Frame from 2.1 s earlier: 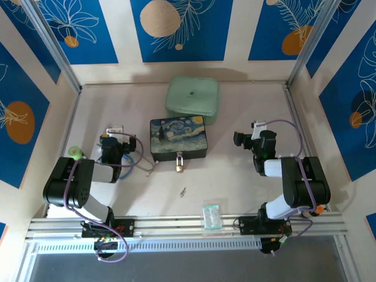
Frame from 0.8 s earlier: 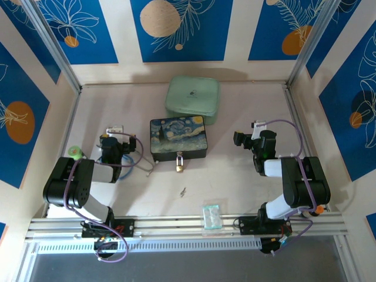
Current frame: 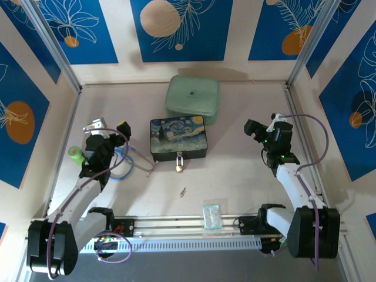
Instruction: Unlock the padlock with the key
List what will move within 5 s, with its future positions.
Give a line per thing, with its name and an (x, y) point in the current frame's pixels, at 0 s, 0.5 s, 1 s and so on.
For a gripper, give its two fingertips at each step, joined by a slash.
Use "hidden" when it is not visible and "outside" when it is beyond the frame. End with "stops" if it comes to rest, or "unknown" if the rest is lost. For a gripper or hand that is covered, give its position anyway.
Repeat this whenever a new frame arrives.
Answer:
small metal key: (183, 192) (183, 192) (183, 192) (183, 192) hidden hidden hidden hidden hidden hidden (176, 167)
robot's left gripper: (104, 129)/(123, 123) (126, 149)/(142, 142) (144, 162)/(161, 158) (142, 168)/(159, 164) (142, 169)/(159, 164) (142, 170)/(159, 165) (142, 171)/(159, 166) (143, 171)/(159, 165) (153, 167)/(165, 164) (168, 162)/(174, 163) (178, 160)/(179, 160)
robot's right gripper: (250, 123)/(268, 130) (217, 146)/(234, 150) (189, 178)/(203, 177) (178, 188)/(189, 187) (181, 192)/(191, 191) (184, 194)/(194, 192) (183, 194)/(189, 192) (188, 193)/(189, 193) (192, 190)/(192, 190) (184, 176)/(184, 176) (180, 169)/(180, 169)

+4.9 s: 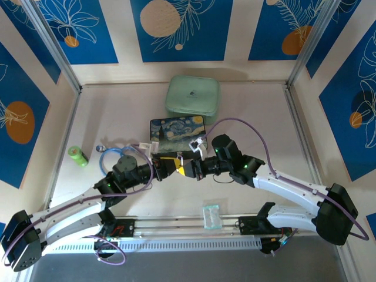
small metal key: (176, 170) (176, 157) (176, 144) (176, 141) (176, 140) (176, 140) (176, 140) (183, 143) (193, 149) (203, 159) (205, 162)
robot's left gripper: (177, 160)/(179, 161) (179, 158)/(179, 158) (177, 138)/(177, 138) (175, 132)/(175, 132) (175, 132)/(175, 132) (175, 132)/(176, 132) (176, 132)/(176, 132) (168, 135)/(175, 132) (160, 143)/(175, 139) (169, 162)/(182, 160) (173, 166)/(184, 166)
robot's right gripper: (180, 170)/(180, 170) (177, 167)/(183, 165) (177, 143)/(182, 144) (178, 139)/(179, 140) (178, 139)/(181, 141) (178, 139)/(179, 139) (179, 139)/(179, 139) (181, 141)/(181, 141) (198, 151)/(198, 151) (206, 160)/(206, 160) (209, 164)/(209, 164)

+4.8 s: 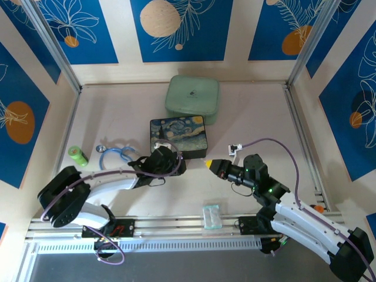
small metal key: (204, 161) (206, 164) (207, 166) (206, 167) (203, 169) (197, 171) (193, 170) (191, 168) (190, 168) stops
Starry Night tin box: (179, 138) (179, 138) (179, 138) (178, 138) (175, 139) (172, 139) stops
robot's left gripper: (172, 166)/(183, 165) (175, 165)/(184, 165) (178, 167)/(184, 167) (181, 168)/(185, 168) (180, 169)/(182, 169) (180, 168)/(181, 167) stops
robot's right gripper: (208, 162)/(208, 163) (209, 165)/(209, 165) (210, 167)/(210, 167) (210, 167)/(210, 168) (206, 168)/(207, 168) (200, 175)/(200, 175) (195, 168)/(195, 168) (191, 166)/(191, 167) (191, 167)/(191, 167) (192, 169)/(193, 169) (189, 169)/(189, 169)

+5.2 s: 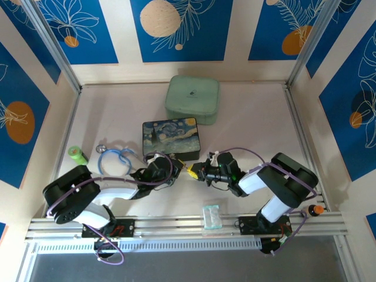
robot's right gripper: (189, 169)/(189, 169) (187, 167)/(187, 167) (188, 166)/(188, 166) (188, 166)/(188, 167) (190, 167)/(195, 175) (197, 166)/(215, 167) (192, 173)/(207, 159) (189, 172)/(198, 160) (187, 168)/(192, 161) (187, 167)/(189, 164) (189, 167)/(192, 164)

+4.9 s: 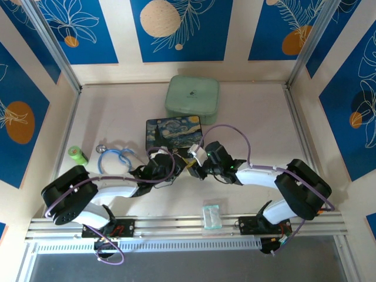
small metal key: (188, 166) (189, 166) (188, 167) (186, 172) (183, 176) hidden hidden hidden hidden hidden hidden
Starry Night tin box: (175, 138) (175, 138) (175, 139) (173, 140) (173, 140) (173, 141) (173, 139) (174, 139) (172, 139) (169, 138) (163, 140)
robot's left gripper: (185, 164)/(186, 163) (186, 164)/(186, 163) (185, 166)/(186, 165) (182, 169)/(183, 168) (180, 172)/(181, 171) (176, 174)/(177, 173) (172, 172)/(174, 172) (172, 172)/(173, 172) (171, 172)/(172, 172) (170, 169)/(171, 170) (163, 169)/(164, 170)
robot's right gripper: (189, 167)/(191, 165) (191, 167)/(195, 164) (195, 164)/(200, 161) (193, 165)/(201, 161) (197, 164)/(208, 160) (199, 164)/(212, 160) (191, 169)/(207, 164) (191, 169)/(207, 164) (191, 172)/(207, 167) stops

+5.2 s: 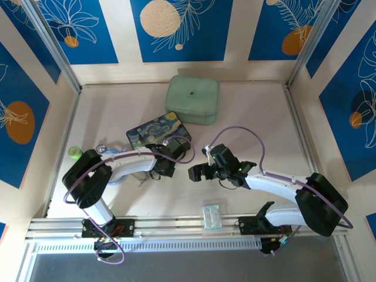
robot's left gripper: (162, 169)/(164, 169) (161, 169)/(164, 171) (162, 170)/(166, 172) (163, 171)/(168, 173) (162, 169)/(173, 174) (154, 158)/(171, 160) (133, 153)/(151, 150) (132, 149)/(149, 146) (133, 147)/(149, 145) (134, 146)/(150, 144) (134, 144)/(150, 142)
robot's right gripper: (191, 172)/(208, 167) (191, 172)/(208, 167) (191, 172)/(208, 167) (193, 172)/(210, 169) (198, 168)/(215, 165) (194, 167)/(211, 165) (171, 170)/(186, 166) (167, 170)/(177, 167) (164, 168)/(174, 166) (164, 166)/(171, 164) (165, 165)/(169, 164)

